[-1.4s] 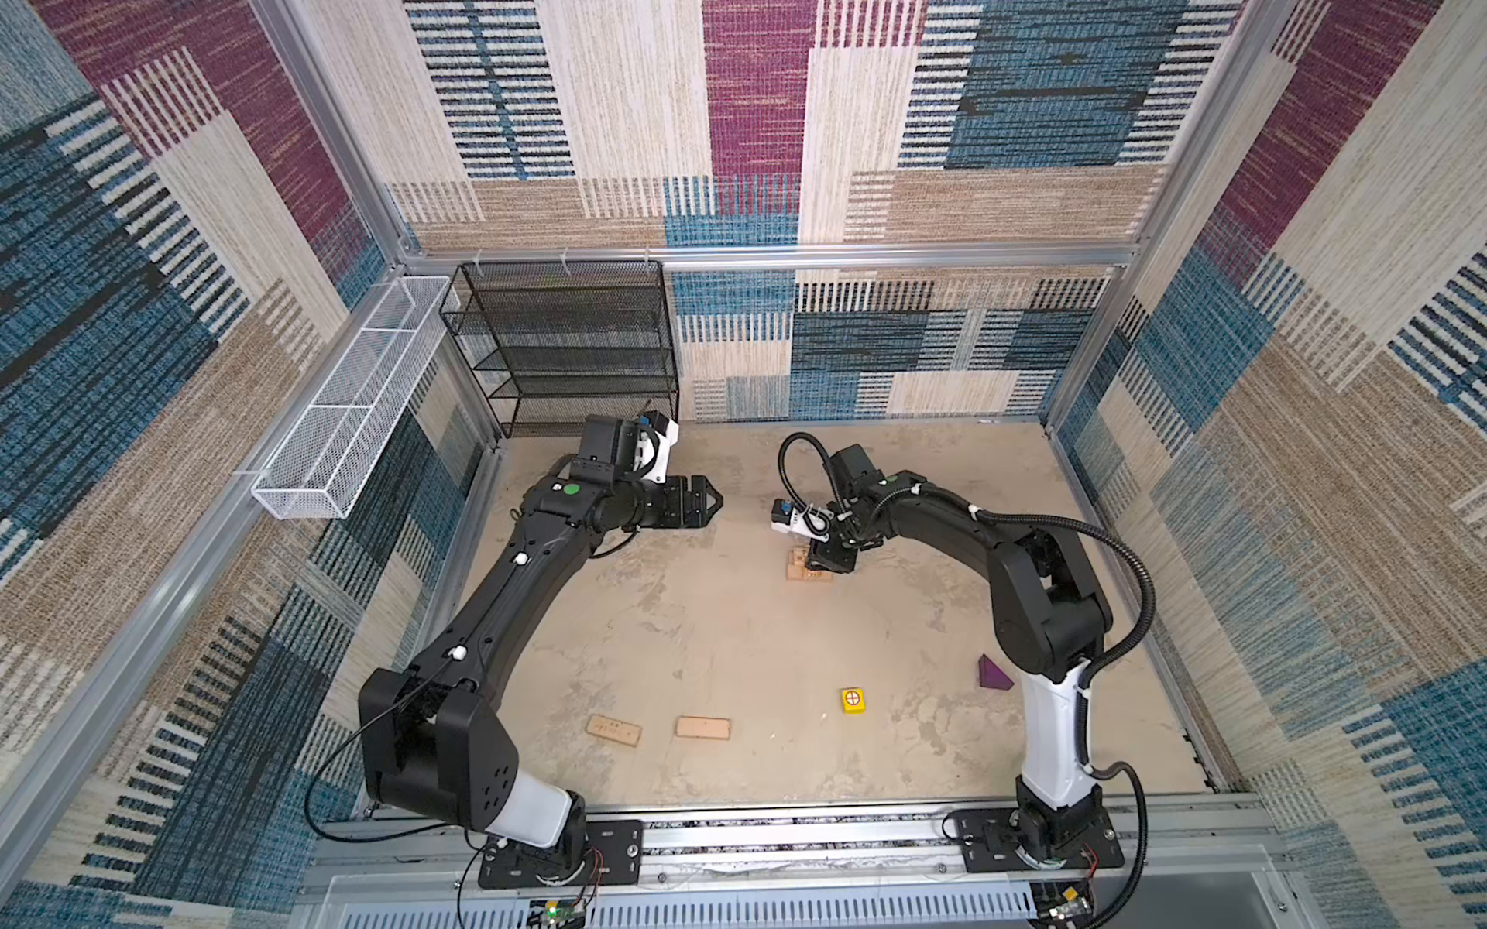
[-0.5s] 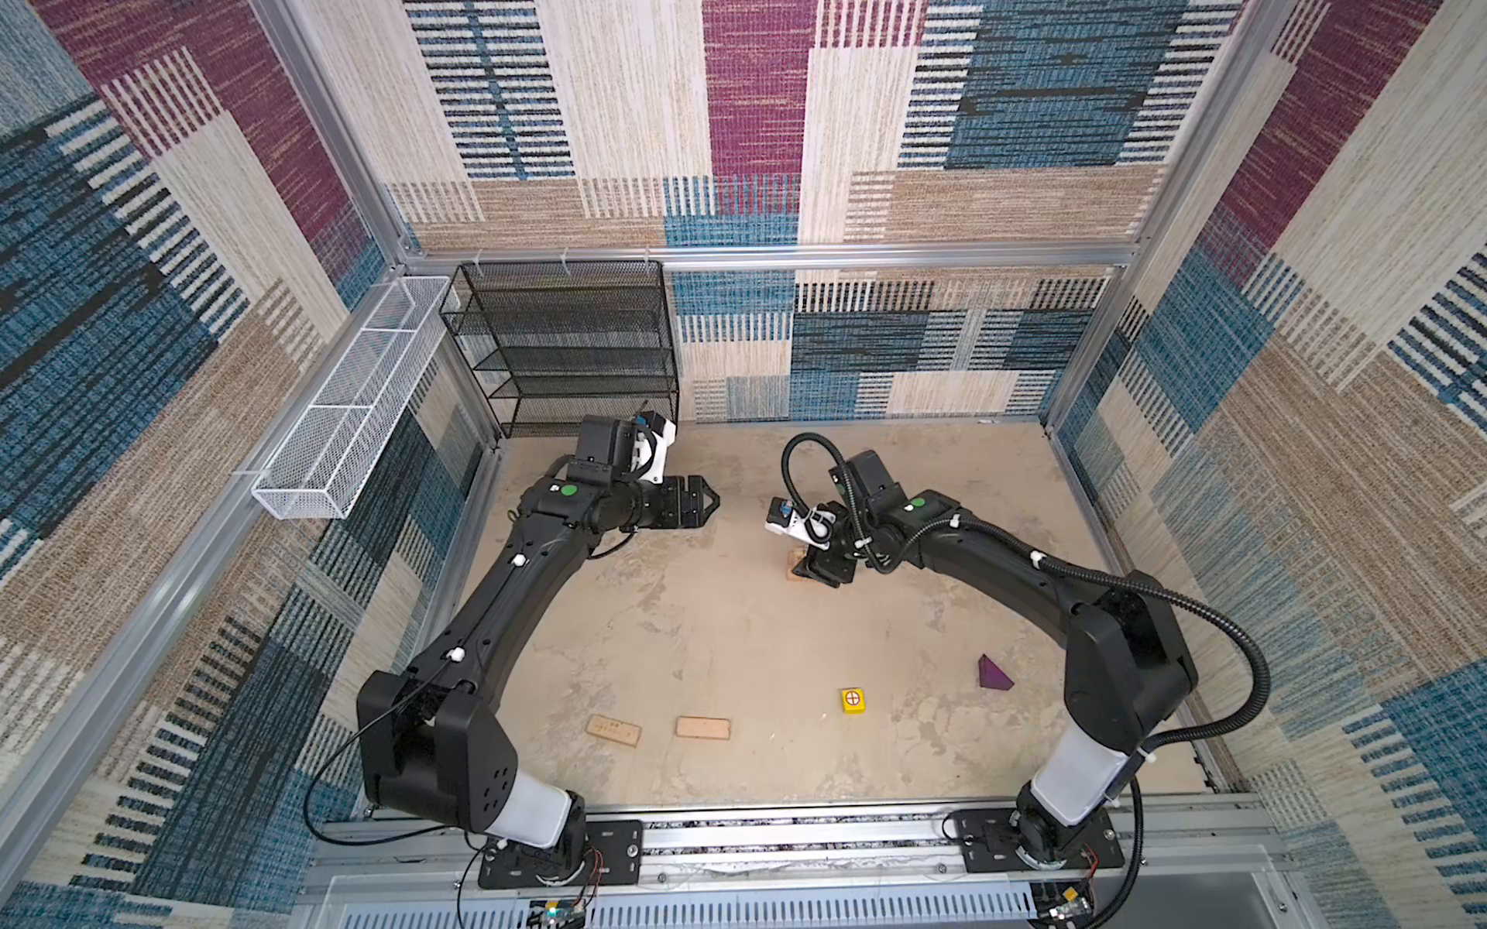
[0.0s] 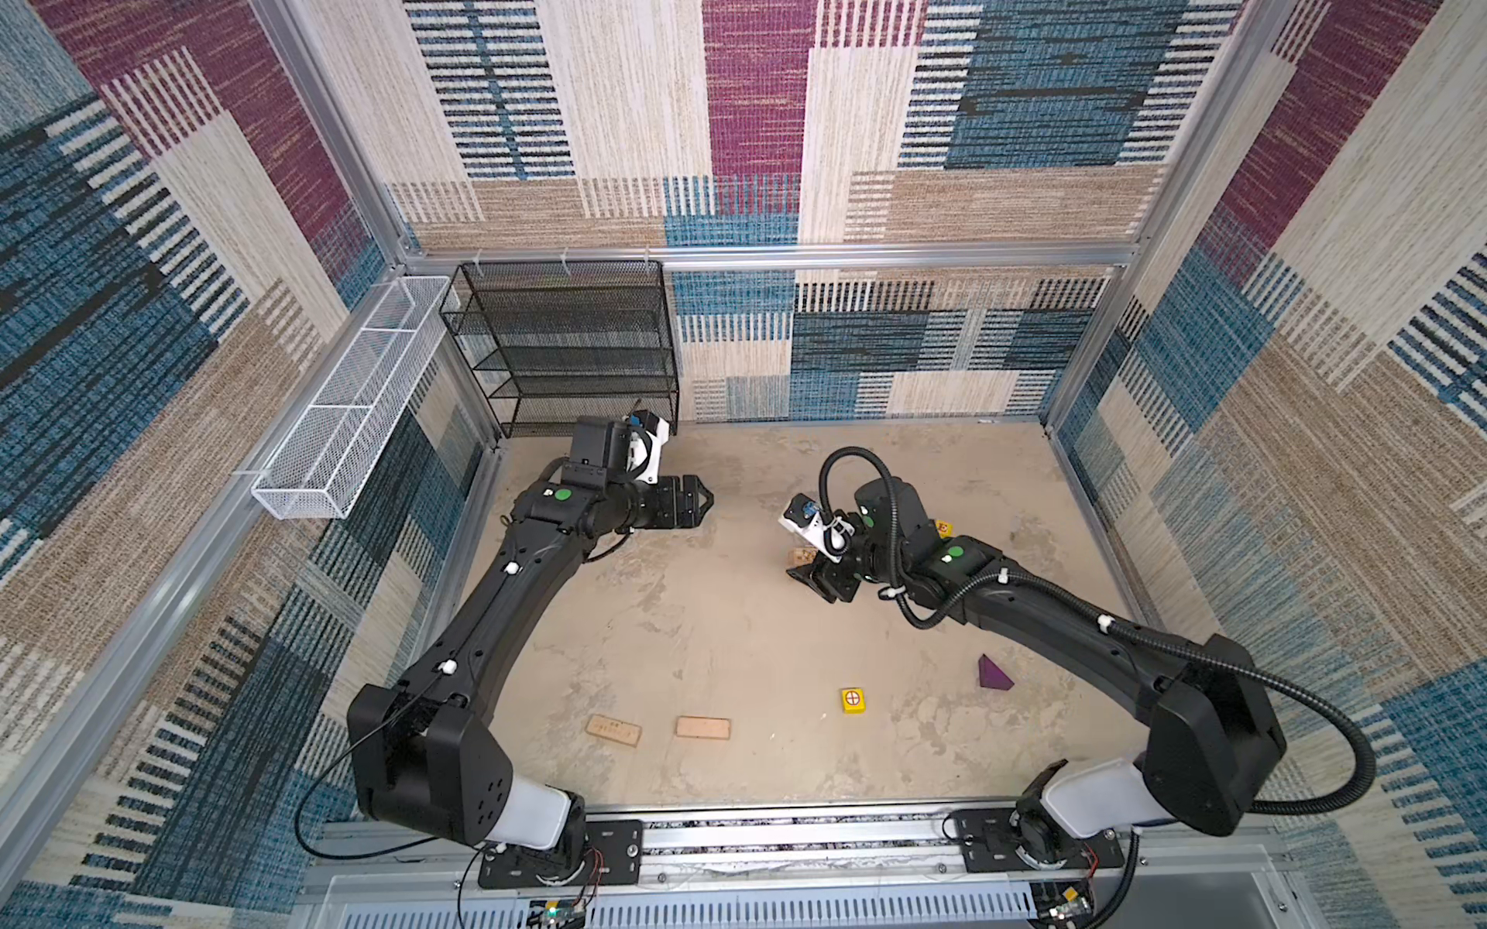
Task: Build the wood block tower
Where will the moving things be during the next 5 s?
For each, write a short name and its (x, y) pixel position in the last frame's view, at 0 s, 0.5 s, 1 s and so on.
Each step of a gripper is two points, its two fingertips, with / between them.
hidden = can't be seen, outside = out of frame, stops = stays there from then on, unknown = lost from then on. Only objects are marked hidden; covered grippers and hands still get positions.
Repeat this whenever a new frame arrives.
robot's left gripper: (665, 501)/(712, 499) (668, 533)/(716, 532) (638, 598)/(689, 593) (609, 648)/(664, 636) (597, 680)/(652, 662) (604, 727)/(655, 704) (605, 743)/(655, 719) stops
robot's right gripper: (789, 572)/(809, 536) (779, 594)/(797, 557) (748, 668)/(762, 627) (720, 707)/(732, 667) (693, 712)/(702, 676) (702, 731)/(707, 697) (711, 735)/(715, 704) (710, 740)/(714, 708) (708, 744)/(712, 715) stops

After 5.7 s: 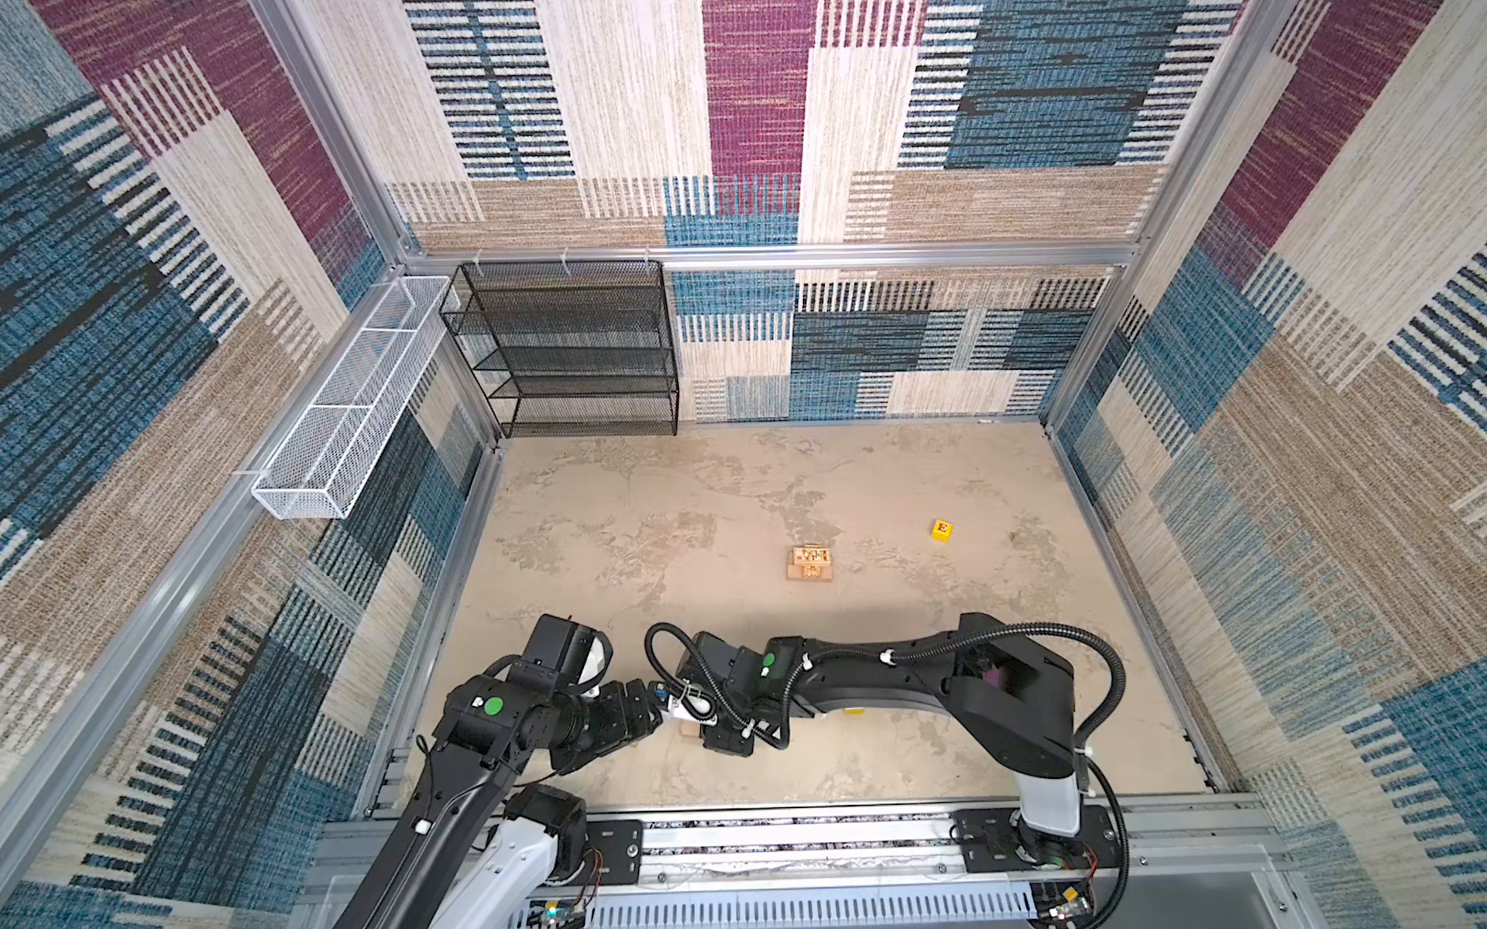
robot's left gripper: (606, 745)/(660, 719) (606, 745)/(659, 718) (606, 743)/(659, 717) (609, 704)/(661, 682) (635, 629)/(685, 615) (665, 596)/(713, 592) (659, 628)/(708, 628) stops
robot's right gripper: (708, 740)/(710, 723) (706, 736)/(708, 719) (710, 726)/(713, 709) (726, 662)/(734, 648) (761, 578)/(774, 570) (798, 538)/(812, 534) (822, 538)/(836, 536) (821, 547)/(835, 547) (815, 548)/(829, 548) (805, 546)/(819, 547) (801, 550)/(814, 551)

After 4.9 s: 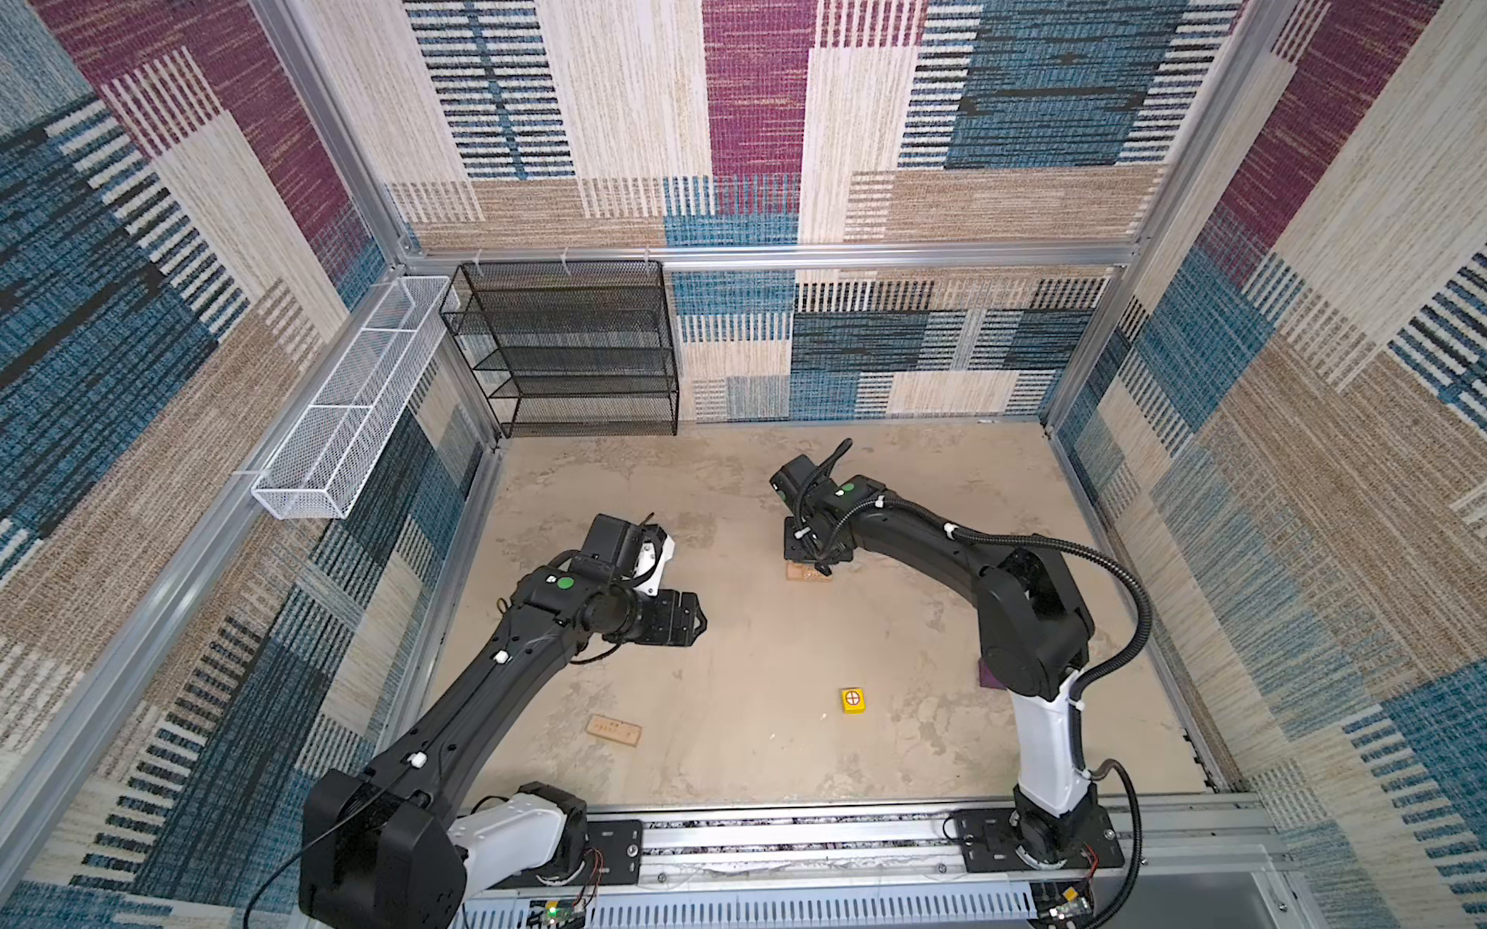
robot's left gripper: (657, 625)/(705, 626) (657, 624)/(705, 626) (657, 624)/(705, 626) (657, 624)/(705, 626) (657, 624)/(705, 626) (656, 624)/(705, 626) (656, 624)/(704, 625) (641, 614)/(691, 617) (614, 608)/(668, 610) (591, 623)/(647, 611) (573, 650)/(632, 632)
robot's right gripper: (801, 550)/(815, 551) (800, 549)/(813, 549) (800, 550)/(814, 551) (796, 549)/(816, 550) (796, 549)/(815, 550) (796, 550)/(813, 551) (786, 548)/(825, 549) (782, 537)/(828, 536) (741, 553)/(789, 536) (698, 590)/(738, 565) (660, 644)/(696, 609)

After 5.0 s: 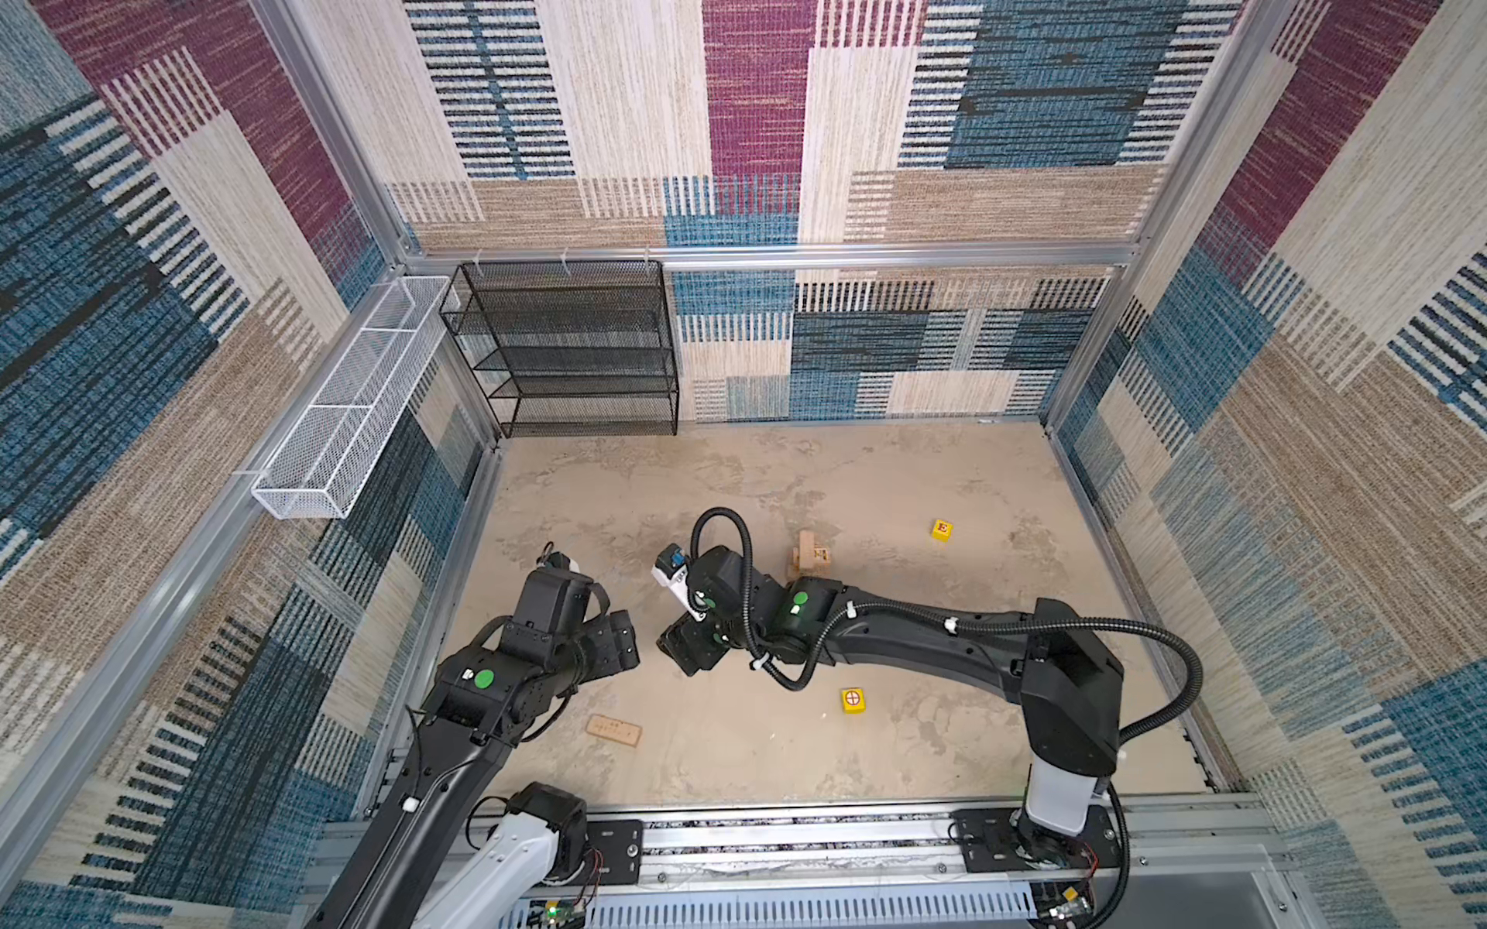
robot's left gripper: (573, 650)/(632, 632) (560, 668)/(615, 644) (565, 677)/(615, 649) (563, 669)/(606, 635) (542, 669)/(580, 631) stops
robot's right gripper: (660, 644)/(696, 609) (642, 680)/(675, 640) (663, 689)/(686, 653) (674, 685)/(690, 659) (638, 707)/(653, 675) (615, 728)/(629, 693) (611, 734)/(623, 704) (607, 735)/(617, 708) (605, 739)/(615, 713) stops

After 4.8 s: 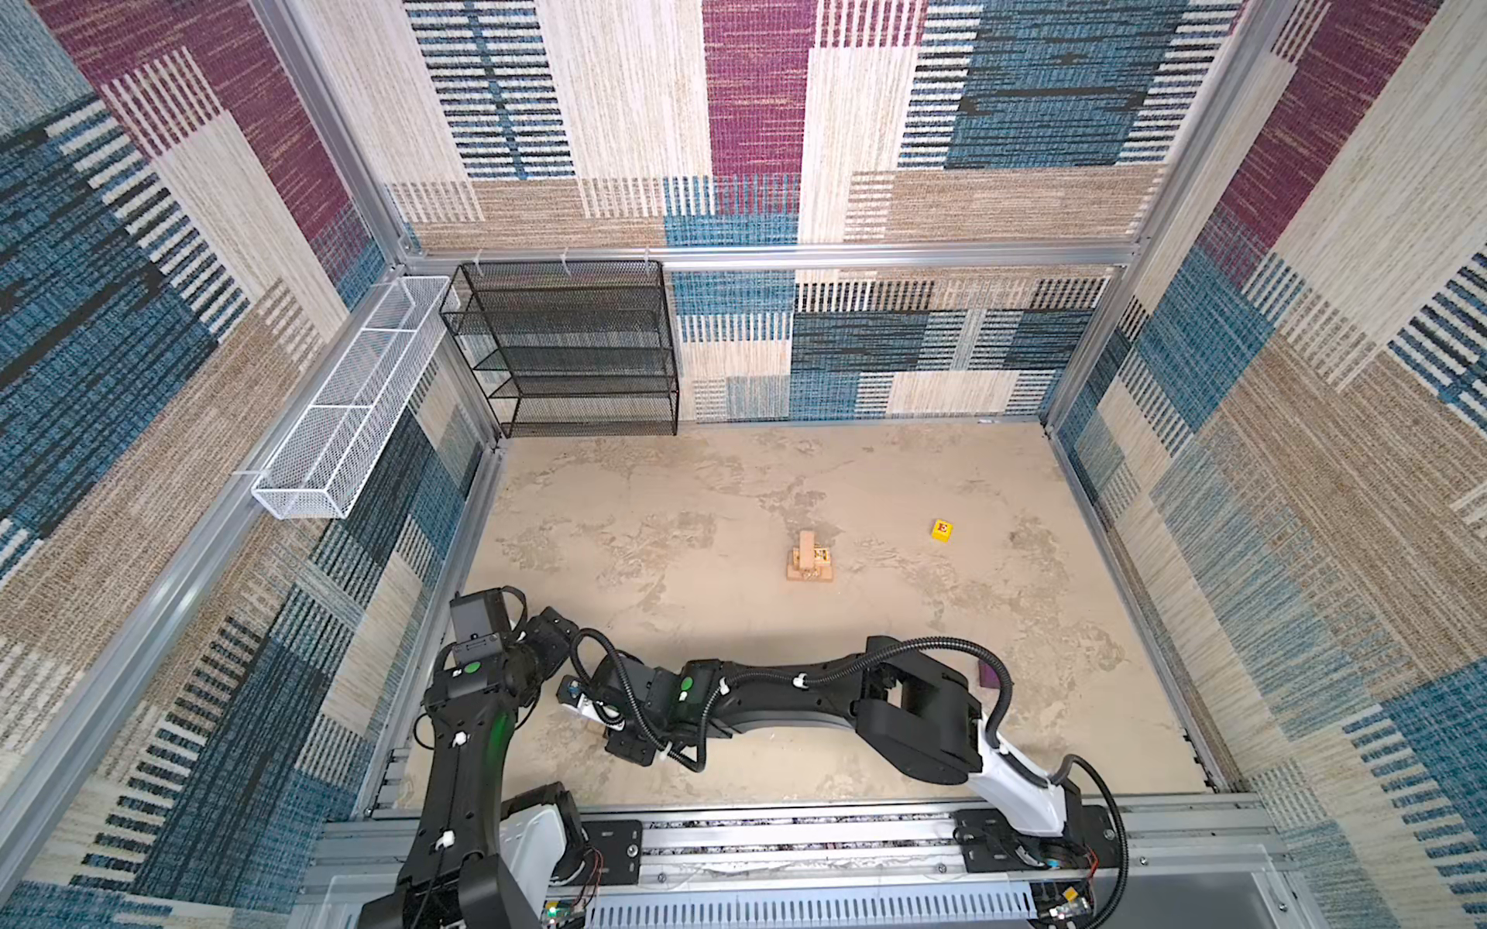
plain wooden plank block: (613, 729) (613, 729) (613, 729) (613, 729) (625, 718) (651, 694) (677, 670) (725, 634) (796, 588) (859, 556) (857, 539)
robot's left gripper: (541, 669)/(574, 627) (544, 668)/(576, 627) (545, 666)/(576, 626) (545, 665)/(576, 625) (545, 664)/(576, 625) (545, 664)/(576, 624) (535, 648)/(568, 610) (564, 618)/(598, 585) (668, 558)/(705, 538) (729, 537)/(768, 522) (756, 495)/(796, 486)
robot's right gripper: (610, 736)/(616, 722) (612, 735)/(619, 715) (613, 735)/(622, 712) (613, 734)/(621, 712) (613, 731)/(620, 714) (620, 727)/(627, 711) (658, 698)/(666, 684) (709, 635)/(720, 623) (801, 589)/(814, 583) (856, 566)/(871, 563) (850, 548)/(865, 545)

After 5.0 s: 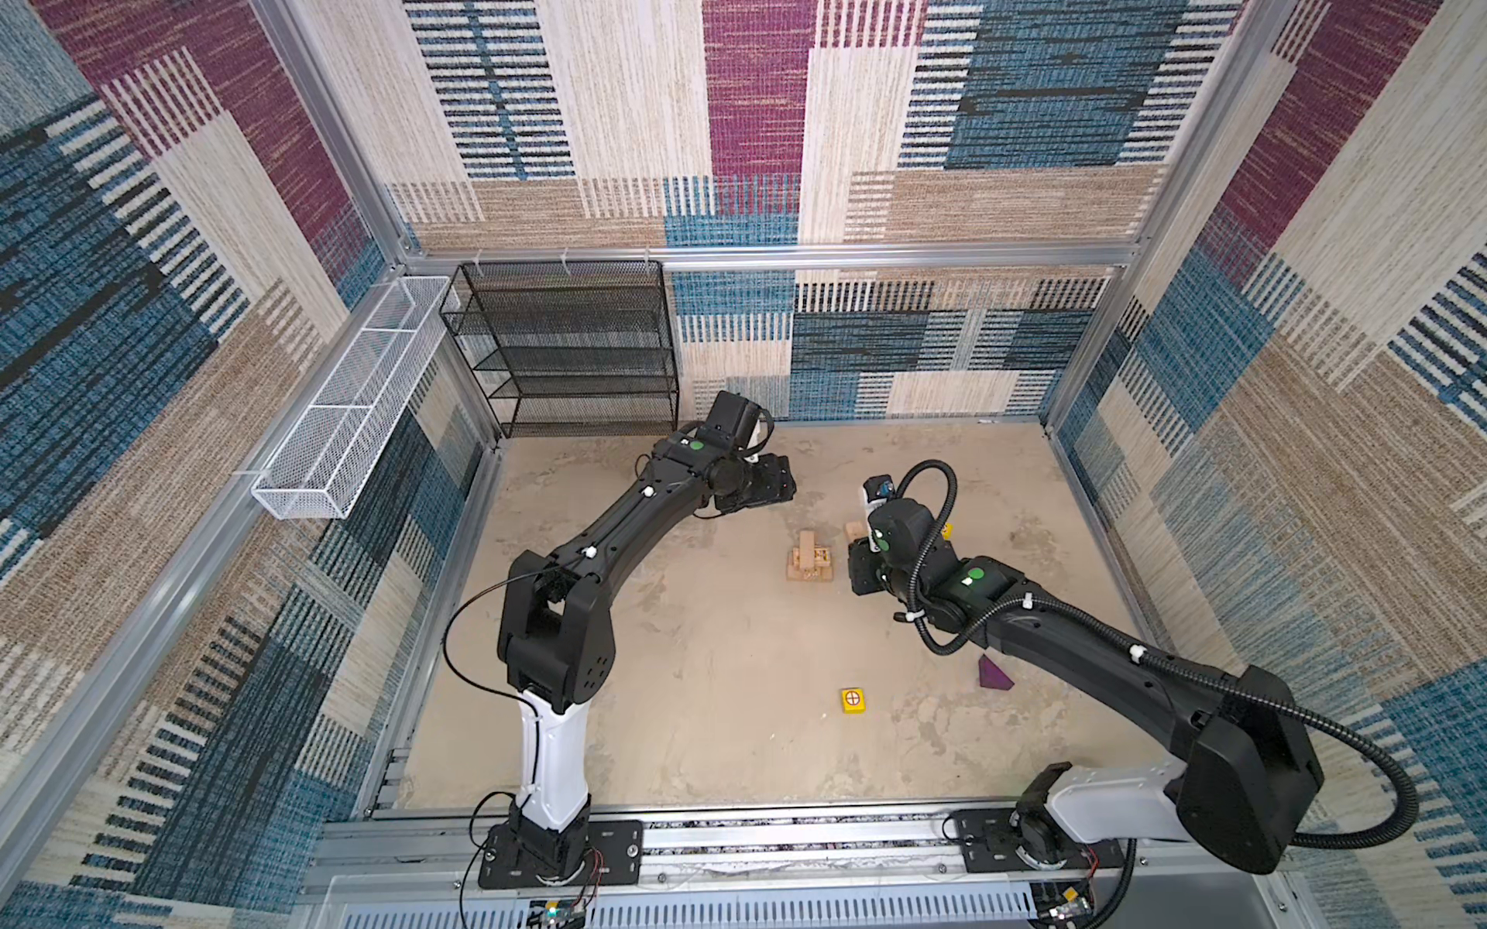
plain wooden plank block: (857, 539) (850, 541) (840, 544) (831, 546) stops
robot's left gripper: (755, 497)/(795, 488) (758, 509)/(798, 506) (766, 527)/(806, 525) stops
robot's right gripper: (851, 549)/(865, 546) (845, 552)/(860, 550) (838, 548)/(852, 548) (831, 548)/(844, 550) (824, 549)/(837, 551) (821, 547)/(834, 550) (821, 547)/(833, 550) (819, 547)/(832, 549) (815, 546)/(835, 549) (814, 544)/(833, 548) (828, 534)/(842, 537)

